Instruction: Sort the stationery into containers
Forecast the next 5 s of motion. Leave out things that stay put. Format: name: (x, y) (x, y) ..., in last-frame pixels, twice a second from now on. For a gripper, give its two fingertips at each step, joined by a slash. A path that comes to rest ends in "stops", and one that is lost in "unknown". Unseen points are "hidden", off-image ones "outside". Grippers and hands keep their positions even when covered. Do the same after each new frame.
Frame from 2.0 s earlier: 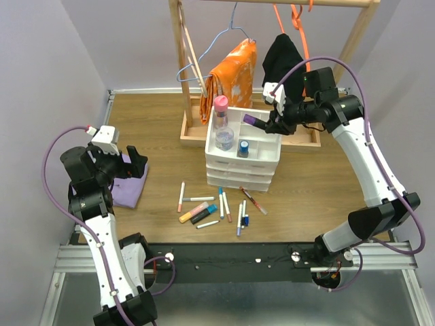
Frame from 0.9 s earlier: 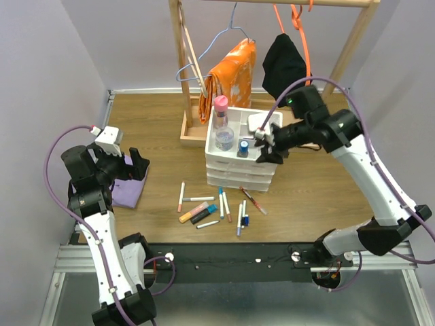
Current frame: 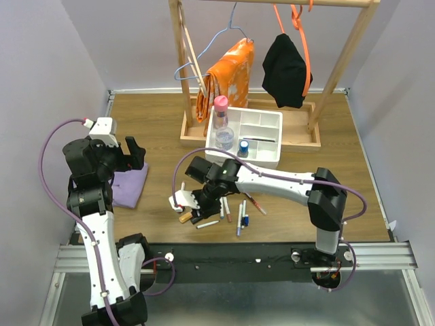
blue-capped black highlighter: (204, 214) (204, 214) (205, 215) (188, 190) (205, 143) (249, 119) (260, 130) (259, 135) hidden hidden hidden
robot's left gripper: (119, 148)/(143, 149) (119, 150)/(145, 152) (122, 153)/(146, 155) (123, 153)/(147, 155) (123, 146)/(147, 149) (123, 145)/(147, 148) (119, 145)/(144, 149) (120, 147)/(144, 150) (122, 144)/(146, 146) (110, 134)/(136, 132) (115, 140)/(140, 139)
robot's right gripper: (204, 218)/(201, 211) (203, 220)/(200, 214) (204, 220)/(201, 214) (200, 211)/(199, 208) (190, 144)/(190, 139) (247, 120)/(248, 116) (260, 131)/(260, 127) (255, 137)/(256, 129) (233, 147)/(231, 133) (191, 200)/(187, 190) (192, 214)/(186, 206)

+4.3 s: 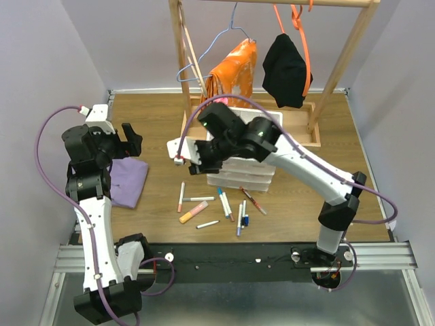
orange highlighter: (194, 212) hidden hidden hidden hidden (172, 160) (202, 143) (234, 134) (260, 128) (258, 134) (256, 137)
robot's left gripper: (115, 136)/(140, 136) (113, 137)/(139, 137) (115, 142)/(141, 142) (115, 142)/(141, 143) (115, 141)/(141, 143) (117, 137)/(143, 139) (128, 140)/(152, 144) (132, 142)/(156, 147) (131, 143)/(154, 147) (133, 141)/(155, 145) (140, 144)/(161, 148)
robot's right gripper: (195, 173)/(192, 162) (192, 211)/(187, 203) (190, 216)/(184, 209) (193, 218)/(188, 212) (193, 217)/(190, 214) (170, 167)/(169, 161) (231, 108)/(232, 102) (256, 127)/(257, 122) (258, 131)/(259, 126) (257, 135)/(258, 122) (272, 155)/(274, 138)

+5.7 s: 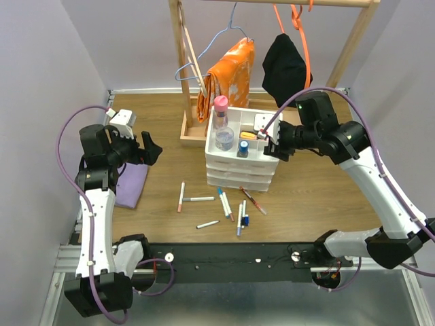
robot's left gripper: (140, 143)/(161, 148) (135, 130)/(157, 136) (135, 130)/(157, 137) (131, 131)/(153, 139) (129, 145)/(151, 155) (133, 169)/(154, 181) (136, 178)/(152, 194) (155, 182)/(168, 191) (153, 178)/(168, 179) (106, 170)/(128, 162) (107, 170)/(128, 161)
robot's right gripper: (264, 153)/(265, 136) (260, 150)/(263, 134) (260, 144)/(264, 127) (261, 146)/(267, 130) (256, 166)/(259, 149) (240, 210)/(234, 195) (240, 216)/(235, 202) (217, 181)/(219, 165) (215, 180)/(215, 163) (186, 205)/(185, 191) (189, 208)/(188, 197)

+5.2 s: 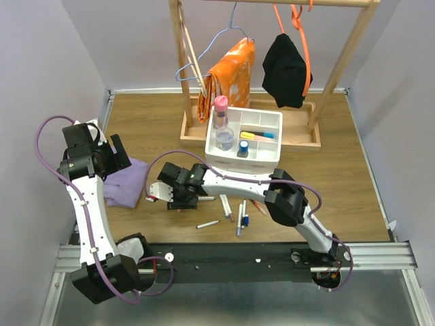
grey-capped white marker: (198, 199) (198, 199) (197, 191) (203, 147) (234, 117) (254, 103) (250, 105) (246, 113) stops
robot's left gripper: (107, 170)/(129, 161) (107, 170)/(129, 161) (107, 171)/(128, 163) (109, 169)/(131, 163) (116, 166)/(137, 161) (123, 163)/(144, 160) (123, 165)/(144, 162) (123, 166)/(143, 163) (155, 171)/(170, 173) (163, 175)/(176, 178) (143, 166)/(160, 170)
robot's right gripper: (188, 207)/(188, 197) (193, 204)/(192, 196) (190, 204)/(190, 204) (194, 150)/(194, 150) (231, 116)/(231, 116) (257, 90)/(257, 90) (245, 98)/(245, 98) (240, 110)/(244, 103) (258, 102)/(265, 92) (271, 129)/(277, 116) (236, 198)/(233, 189)

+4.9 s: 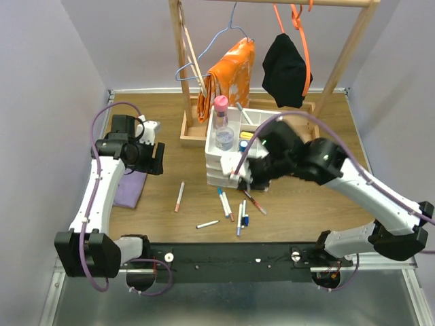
peach-capped white marker: (179, 197) (179, 197) (179, 197) (179, 197) (179, 197) (179, 197) hidden hidden (187, 203) (197, 182) (225, 144)
robot's left gripper: (145, 167)/(162, 171) (134, 169)/(151, 171) (86, 169)/(104, 162) (89, 170)/(107, 163) (87, 171)/(106, 163) (89, 172)/(107, 164) (90, 174)/(108, 165) (94, 175)/(112, 167) (91, 164)/(108, 156) (96, 154)/(115, 151) (141, 159)/(157, 167)
robot's right gripper: (237, 188)/(235, 178) (211, 214)/(207, 206) (187, 215)/(179, 210) (175, 202)/(169, 197) (184, 199)/(178, 195) (182, 200)/(176, 197) (183, 212)/(180, 211) (182, 212)/(182, 212) (189, 223)/(189, 223) (175, 166)/(175, 166) (233, 103)/(233, 103)

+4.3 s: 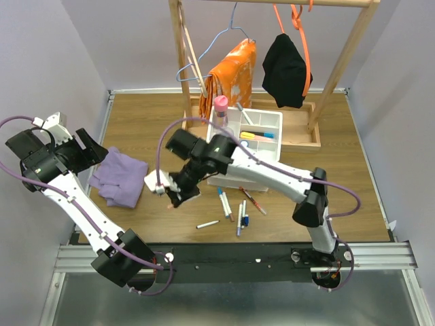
peach-capped white marker: (184, 200) (212, 162) (240, 123) (255, 99) (250, 108) (248, 112) stops
robot's left gripper: (88, 157)/(106, 150) (128, 158)/(146, 162) (149, 161)/(164, 169) (146, 163)/(162, 170) (144, 163)/(161, 170) (145, 162)/(161, 169) (150, 168)/(166, 177) (150, 171)/(166, 180) (145, 169)/(163, 179) (142, 169)/(160, 177) (136, 168)/(155, 175)
robot's right gripper: (173, 205)/(173, 205) (205, 117)/(205, 117) (250, 97)/(250, 97) (252, 89)/(252, 89) (242, 100)/(243, 99) (244, 100)/(249, 94) (252, 169)/(252, 161) (245, 224)/(240, 218) (236, 227)/(231, 223) (239, 230)/(234, 227) (243, 232)/(237, 229)

